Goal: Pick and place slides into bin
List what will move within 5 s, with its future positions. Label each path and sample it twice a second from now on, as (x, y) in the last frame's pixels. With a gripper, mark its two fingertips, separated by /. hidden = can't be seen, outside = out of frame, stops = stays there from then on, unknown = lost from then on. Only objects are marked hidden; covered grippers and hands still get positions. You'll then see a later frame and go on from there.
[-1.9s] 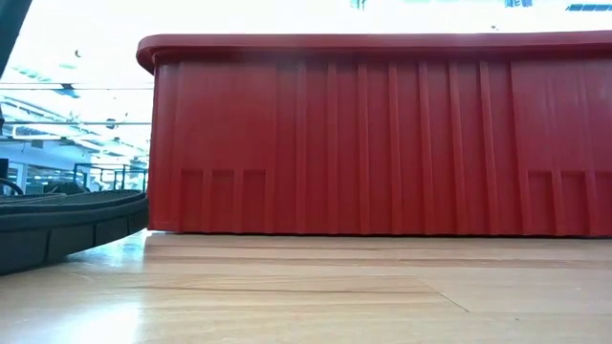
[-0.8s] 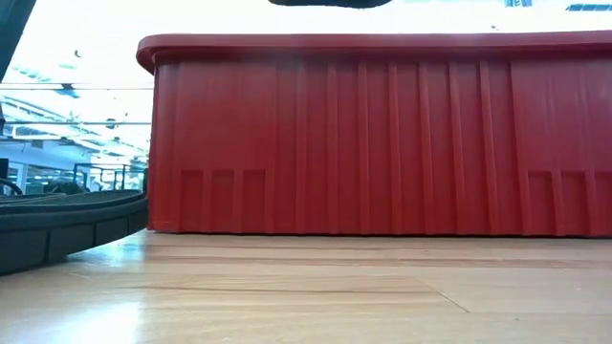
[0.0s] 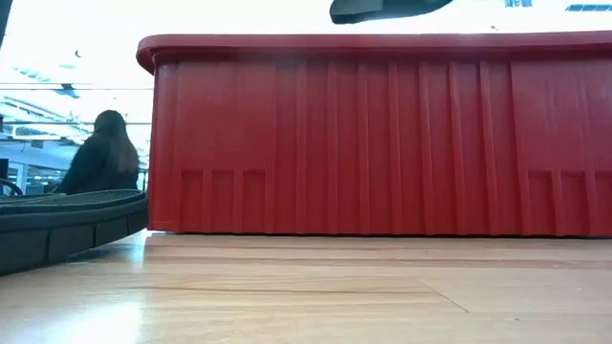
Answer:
black slide sandal: (390, 5) (435, 27) (453, 36) (454, 31) (455, 26) (404, 3) hidden hidden hidden hidden hidden
right gripper: outside (442, 11)/(452, 26) (455, 30)/(471, 33) (457, 29)/(473, 34) (459, 28)/(475, 34) outside outside outside outside outside outside

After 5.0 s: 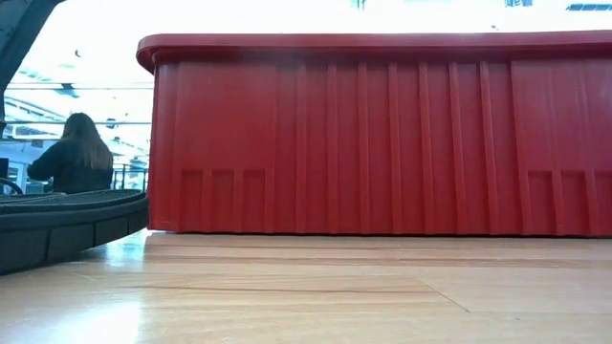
black slide sandal: hidden hidden (392, 1) (380, 12) (376, 18) (373, 23) (369, 29) (369, 29) (363, 30) (367, 29) (380, 17)
left gripper: outside outside outside (361, 19)/(350, 26) (357, 18)/(346, 27) (353, 17)/(343, 29) (349, 16)/(339, 31) (351, 17)/(340, 31) (347, 23)/(335, 34) (352, 17)/(340, 31) outside

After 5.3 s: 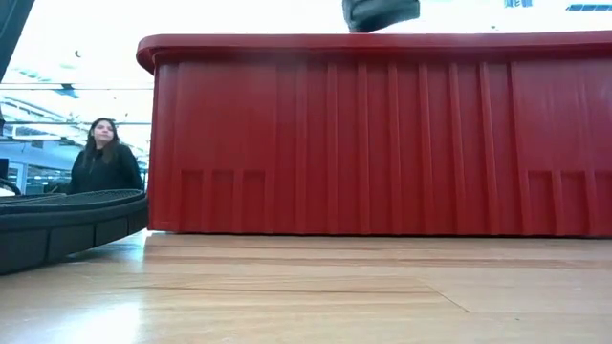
red plastic bin: (384, 135) (384, 135) (384, 135) (384, 135) (384, 135) (384, 135) (394, 135) (408, 131) (413, 129) stops
black slide sandal: (381, 11) (392, 24) hidden hidden hidden hidden hidden hidden hidden hidden hidden
left gripper: outside outside outside outside outside outside outside outside outside (292, 43)/(277, 46) (265, 58)/(251, 61)
right gripper: outside (396, 8)/(409, 19) (453, 46)/(467, 52) (473, 76)/(490, 80) (477, 84)/(495, 88) (481, 92)/(500, 95) (483, 97)/(502, 100) (481, 94)/(499, 97) (482, 79)/(499, 81) (462, 72)/(476, 75) (439, 68)/(451, 71)

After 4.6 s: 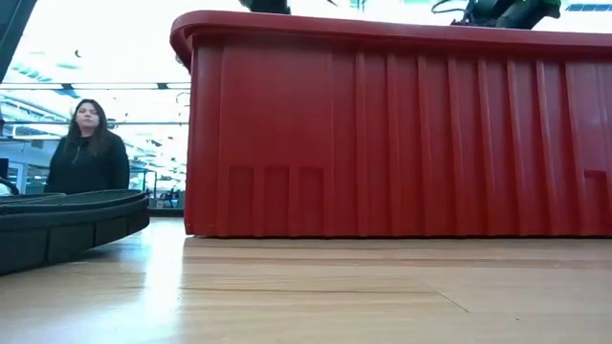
red plastic bin: (413, 129) (412, 129) (412, 129) (403, 131) (395, 132) (386, 133) (381, 134) stops
left gripper: (292, 43)/(277, 46) (258, 62)/(244, 65) (234, 81)/(223, 84) (234, 85)/(223, 87) (233, 86)/(222, 88) (231, 85)/(219, 87) (244, 46)/(234, 46) outside outside outside outside
right gripper: (457, 72)/(471, 75) (435, 67)/(447, 70) (430, 65)/(442, 68) (430, 65)/(442, 68) (430, 65)/(442, 68) (430, 65)/(442, 68) (425, 40)/(436, 43) outside outside outside outside

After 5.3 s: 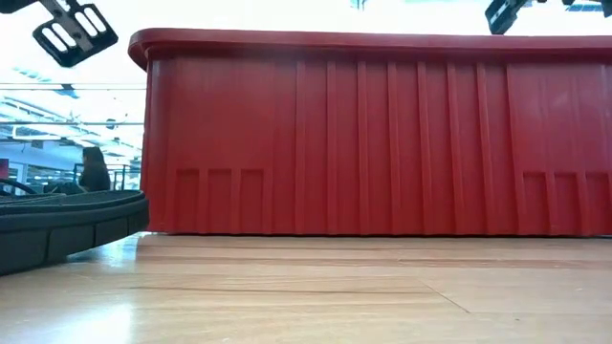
black slide sandal: (55, 226) (55, 226) (55, 226) (55, 226) (55, 226) (55, 226) (54, 191) (51, 63) hidden hidden hidden
left gripper: outside outside (142, 46)/(134, 55) (122, 69)/(108, 78) (96, 111)/(70, 118) (70, 160)/(39, 170) (49, 161)/(24, 180) outside outside outside outside
right gripper: (490, 25)/(499, 33) (484, 28)/(494, 36) (478, 32)/(490, 39) (482, 27)/(492, 35) (488, 21)/(497, 30) (488, 21)/(497, 30) (488, 21)/(497, 30) (488, 21)/(497, 30) (488, 20)/(496, 28) (487, 20)/(494, 27) (482, 16)/(490, 22)

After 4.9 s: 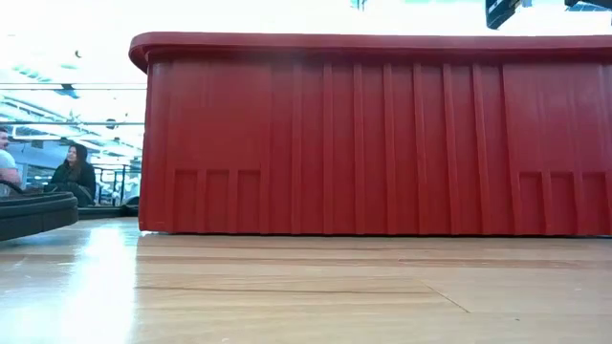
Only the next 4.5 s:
left gripper: outside outside (333, 16)/(323, 32) (339, 56)/(325, 63) (356, 91)/(341, 96) (361, 103)/(344, 108) (347, 122)/(331, 126) (335, 138)/(319, 142) (321, 156)/(305, 161) (320, 158)/(304, 162)
right gripper: (487, 21)/(494, 29) (468, 1)/(477, 5) (473, 0)/(482, 3) (469, 0)/(478, 4) (466, 0)/(476, 4) (463, 0)/(472, 4) (462, 0)/(472, 4) (463, 0)/(472, 4) (465, 0)/(474, 4) (468, 0)/(477, 4)

